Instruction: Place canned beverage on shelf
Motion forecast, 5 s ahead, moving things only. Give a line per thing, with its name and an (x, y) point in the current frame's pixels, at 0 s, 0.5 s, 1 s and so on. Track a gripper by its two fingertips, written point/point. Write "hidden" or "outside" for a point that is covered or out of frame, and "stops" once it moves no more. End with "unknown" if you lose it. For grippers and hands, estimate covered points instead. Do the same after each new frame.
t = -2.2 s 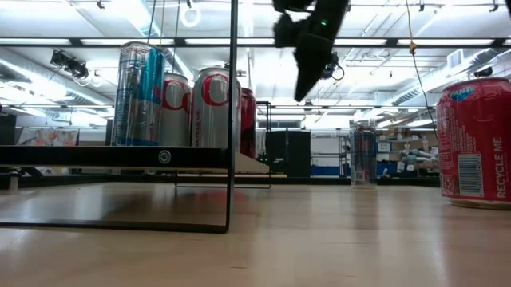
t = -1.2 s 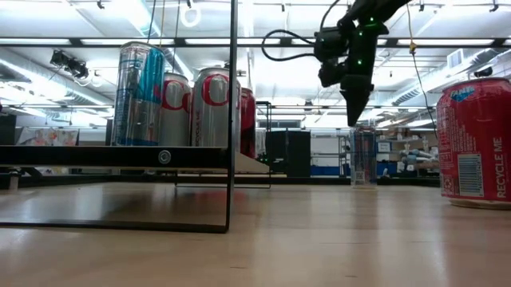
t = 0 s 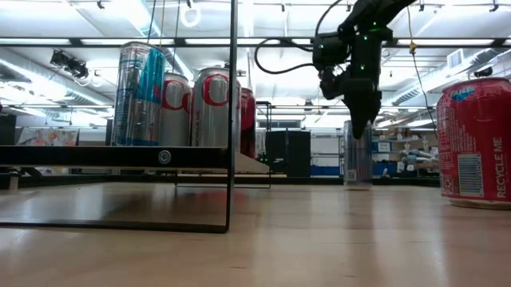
silver and blue Red Bull can: (358, 155) (342, 143) (289, 96) (239, 89) (219, 95) (213, 94) stops
robot's left gripper: outside outside outside outside outside outside outside outside outside (201, 19)/(202, 5) (195, 46)/(195, 35)
robot's right gripper: (355, 138)/(359, 141) (344, 118)/(347, 128) (297, 68)/(299, 87) (239, 62)/(242, 80) (230, 67)/(234, 87) (244, 54)/(248, 76) (365, 31)/(344, 57) (289, 8)/(272, 27) (268, 56)/(260, 62) (243, 49)/(243, 49) (239, 61)/(244, 58)

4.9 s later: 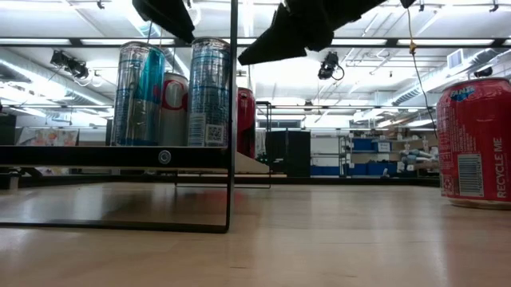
robot's left gripper: (195, 42)/(195, 32) (191, 52)/(190, 44) (192, 60)/(192, 54) (189, 53)/(186, 44) (193, 65)/(191, 57) (189, 68)/(187, 61) (193, 53)/(188, 41) (200, 24)/(194, 11) (199, 22)/(194, 8) (199, 20)/(193, 7) (196, 23)/(190, 10)
robot's right gripper: (240, 62)/(243, 57) (235, 56)/(242, 54) (233, 47)/(238, 51) (244, 48)/(249, 42) (237, 49)/(241, 49) (245, 53)/(247, 52) (256, 79)/(257, 78) (256, 78)/(257, 81) (250, 79)/(255, 85) (231, 104)/(241, 104) (229, 105)/(240, 106)

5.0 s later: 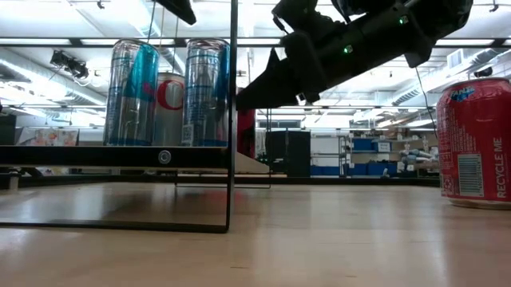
robot's left gripper: (196, 23)/(190, 10) (195, 34)/(190, 24) (195, 55)/(193, 53) (196, 56)/(194, 54) (196, 34)/(192, 28) (190, 27)/(184, 20) (191, 27)/(185, 20) (192, 26)/(187, 19) (188, 25)/(182, 18) outside outside
robot's right gripper: (229, 105)/(240, 106) (232, 108)/(245, 106) (234, 106)/(248, 104) (231, 102)/(243, 103) (232, 105)/(244, 104) (233, 106)/(245, 106) (230, 103)/(243, 106) (219, 105)/(235, 110) (224, 101)/(238, 104) (262, 70)/(264, 80) (349, 75)/(330, 93)

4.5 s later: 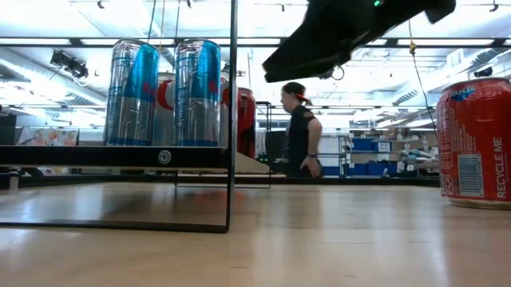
red Fanta can: (482, 143) (482, 143) (482, 143) (483, 143) (484, 143) (485, 143) (435, 140) (362, 116) (281, 74) (239, 61) (221, 69)
robot's right gripper: (262, 70)/(264, 80) (349, 75)/(330, 93) (412, 38)/(382, 71) (444, 54)/(420, 76) (462, 80)/(432, 101) (487, 112)/(452, 129) (435, 109)/(419, 128) (364, 77)/(348, 107) (288, 18)/(274, 56) (225, 9)/(219, 49) (208, 16)/(205, 57)

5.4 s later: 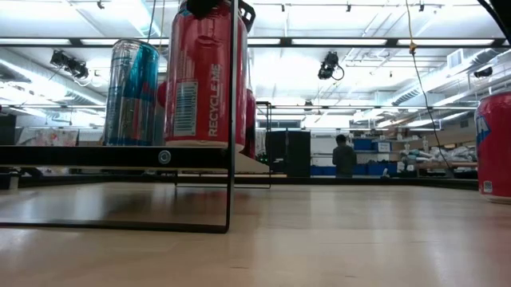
red Fanta can: (207, 75) (207, 75) (207, 75) (207, 75) (201, 76) (194, 77) (184, 77) (168, 77) (161, 76) (139, 76) (124, 76)
robot's right gripper: (196, 6)/(195, 51) outside/(183, 17) outside/(250, 12) (273, 74)/(263, 87) (236, 75)/(238, 91) (231, 76)/(237, 93) (258, 84)/(241, 110) (225, 58)/(210, 88) (232, 56)/(212, 79) (198, 19)/(185, 53) (185, 7)/(173, 39)

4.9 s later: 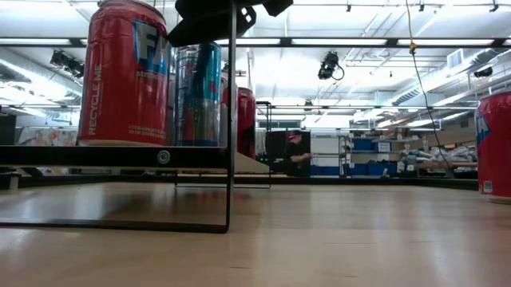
red Fanta can: (125, 76) (118, 77) (101, 76) stops
red Fanta can: (505, 147) (505, 147) (505, 147) (505, 147) (505, 147) (505, 147) (505, 147) (501, 148) (483, 148) (465, 149) (440, 149)
robot's right gripper: (183, 4)/(172, 38) (180, 17)/(169, 41) (156, 2)/(148, 33) (166, 32)/(160, 46) (263, 16)/(243, 41) (414, 65)/(384, 83) (463, 76)/(435, 95) outside/(478, 117) outside/(505, 131) (485, 133)/(487, 134) (398, 129)/(415, 139)

